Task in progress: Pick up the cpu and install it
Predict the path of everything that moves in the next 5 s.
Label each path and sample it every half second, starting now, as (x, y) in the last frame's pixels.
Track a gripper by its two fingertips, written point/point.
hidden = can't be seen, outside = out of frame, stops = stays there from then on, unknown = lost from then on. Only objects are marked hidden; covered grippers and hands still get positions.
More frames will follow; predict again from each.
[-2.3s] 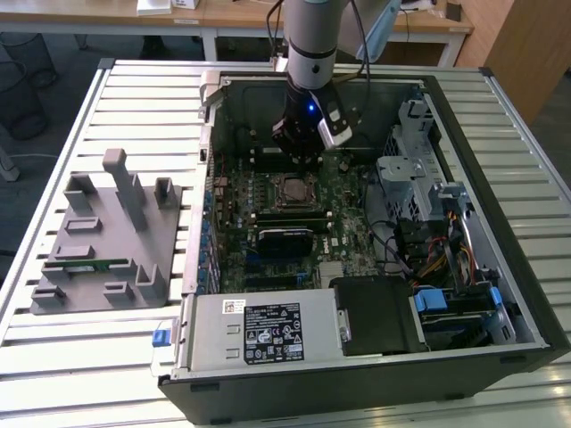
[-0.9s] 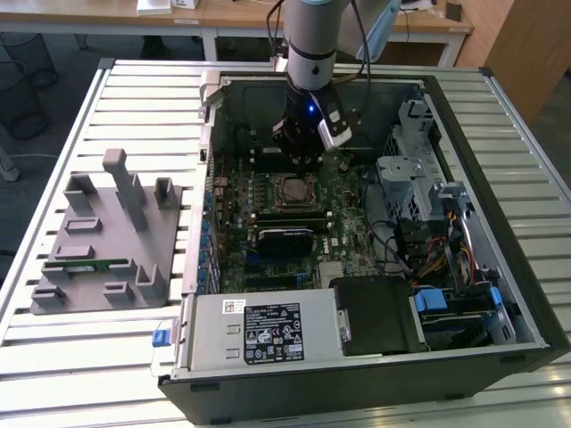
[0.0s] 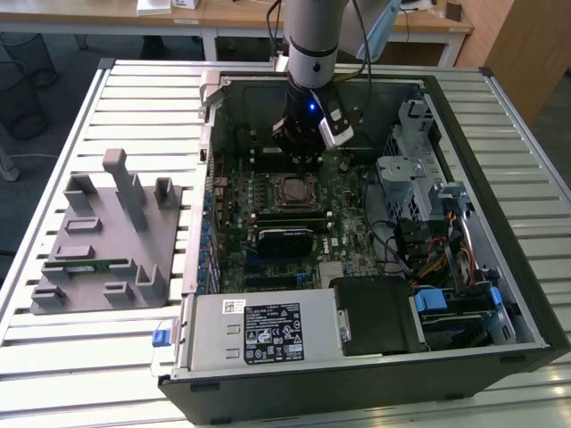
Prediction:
robot gripper: (300, 177)/(303, 177) (300, 178)/(303, 178) (300, 178)/(304, 178) (301, 178)/(304, 178) (301, 181)/(305, 181) (301, 184)/(305, 184) (301, 187)/(305, 187) (302, 184)/(306, 184) (303, 181)/(306, 181) (304, 185)/(308, 185) (305, 192)/(309, 192)

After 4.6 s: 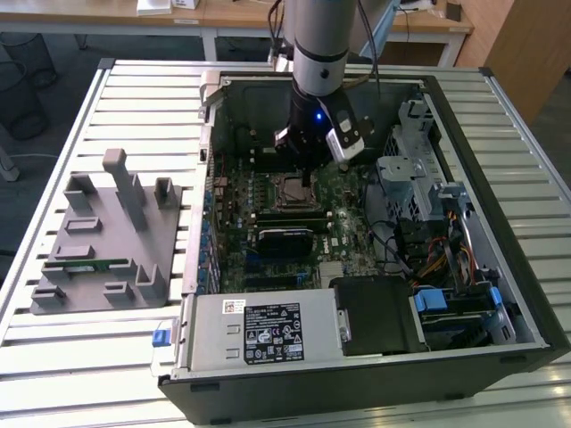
metal CPU socket lever: (310, 202) (310, 202) (309, 202) (308, 202) (304, 202) (300, 203) (299, 204) stops
robot gripper: (304, 186)/(308, 186) (305, 193)/(309, 193) (305, 197)/(308, 197) (302, 200)/(306, 200) (297, 203)/(300, 203) (290, 205)/(293, 205) (287, 206)/(291, 206) (285, 207)/(289, 207) (283, 208)/(286, 208) stops

